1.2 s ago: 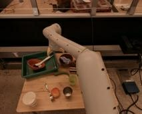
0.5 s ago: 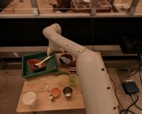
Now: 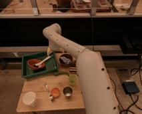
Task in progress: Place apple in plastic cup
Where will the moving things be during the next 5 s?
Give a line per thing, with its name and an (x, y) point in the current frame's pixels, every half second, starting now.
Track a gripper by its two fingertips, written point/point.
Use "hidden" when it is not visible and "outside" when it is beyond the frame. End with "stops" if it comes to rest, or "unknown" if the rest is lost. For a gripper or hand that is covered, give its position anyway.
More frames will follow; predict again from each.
small orange cup: (55, 93) (55, 93) (55, 93) (55, 93) (55, 93) (55, 93) (55, 93) (55, 93) (56, 93) (56, 92) (56, 86)
robot's right gripper: (62, 53)/(48, 56) (62, 53)/(48, 56) (62, 53)/(48, 56) (62, 59)/(48, 63) (63, 66)/(49, 70) (61, 68)/(47, 74) (60, 79)/(45, 86) (59, 84)/(45, 92) (61, 87)/(48, 96) (59, 91)/(52, 96) (56, 89)/(52, 91)

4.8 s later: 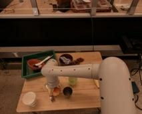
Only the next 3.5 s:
small orange cup: (56, 91) (56, 79) (66, 66) (68, 71) (71, 75) (72, 78) (71, 79) (73, 80)
robot's right gripper: (57, 91)/(53, 94) (55, 80)/(51, 83) (66, 68)/(61, 70) (75, 71)/(71, 72) (72, 76)/(67, 77) (75, 77)/(64, 79) (76, 77)/(62, 79) (77, 75)/(62, 78)

